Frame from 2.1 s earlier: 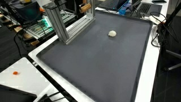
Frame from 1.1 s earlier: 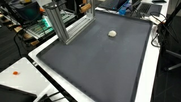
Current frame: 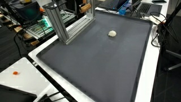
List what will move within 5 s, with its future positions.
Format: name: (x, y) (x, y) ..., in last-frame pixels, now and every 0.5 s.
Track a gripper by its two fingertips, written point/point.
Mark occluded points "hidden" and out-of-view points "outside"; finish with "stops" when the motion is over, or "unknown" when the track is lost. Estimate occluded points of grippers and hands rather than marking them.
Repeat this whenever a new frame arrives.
wooden dough roller: (85, 6) (85, 6) (85, 6) (85, 6) (85, 6) (85, 6) (85, 6) (85, 6) (85, 6) (92, 4) (100, 3)

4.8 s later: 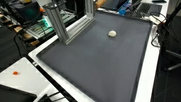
wooden dough roller: (99, 2) (102, 3) (105, 4) (111, 13) (114, 21) (114, 26) (114, 27) (112, 27) (110, 27) (113, 28) (115, 31)
robot gripper: outside outside outside outside (116, 9)/(114, 7) (116, 15)/(115, 14) (116, 17)/(114, 16) (114, 17)/(112, 16) (112, 18)/(111, 16) (115, 19)/(113, 17) (116, 20)/(115, 18)

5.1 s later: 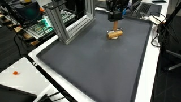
wooden dough roller: (115, 31) (114, 30) (112, 29) (110, 27) stops
robot gripper: (116, 20)/(115, 19) (115, 20)/(114, 18) (114, 19)/(113, 17) (112, 18)/(110, 16) stops

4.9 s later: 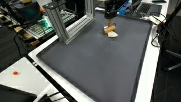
wooden dough roller: (110, 27) (111, 27) (111, 27) (112, 28) (113, 29) (116, 29) (117, 29) (118, 26) (115, 24) (113, 26) (113, 29)
robot gripper: (112, 18)/(110, 17) (113, 18)/(110, 17) (114, 18)/(111, 18) (115, 20)/(112, 20) (116, 20)/(113, 20) (118, 20)/(115, 20) (118, 20)/(115, 20) (119, 17)/(116, 17) (117, 14)/(115, 13) (115, 17)/(113, 15) (114, 19)/(114, 17)

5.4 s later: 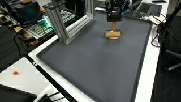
wooden dough roller: (113, 31) (113, 30) (113, 28) (112, 27) (111, 26) (112, 27) (113, 28) (114, 30) stops
robot gripper: (115, 21)/(114, 19) (114, 20)/(114, 18) (114, 19)/(114, 17) (114, 18)/(113, 16) (113, 17)/(113, 15) (114, 17)/(113, 16) (115, 18)/(114, 17) (116, 19)/(115, 18) (116, 20)/(115, 18) (117, 21)/(115, 20) (117, 21)/(115, 21)

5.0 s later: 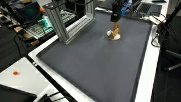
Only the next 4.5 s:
wooden dough roller: (115, 31) (115, 31) (115, 32) (112, 32) (108, 32) (108, 32) (110, 31) (115, 30) (118, 29) (119, 29)
robot gripper: (117, 21)/(115, 21) (118, 22)/(115, 22) (118, 23)/(115, 22) (116, 23)/(112, 23) (112, 24)/(109, 23) (113, 23)/(110, 23) (114, 22)/(111, 22) (118, 21)/(115, 21) (120, 20)/(117, 21) (121, 20)/(117, 20)

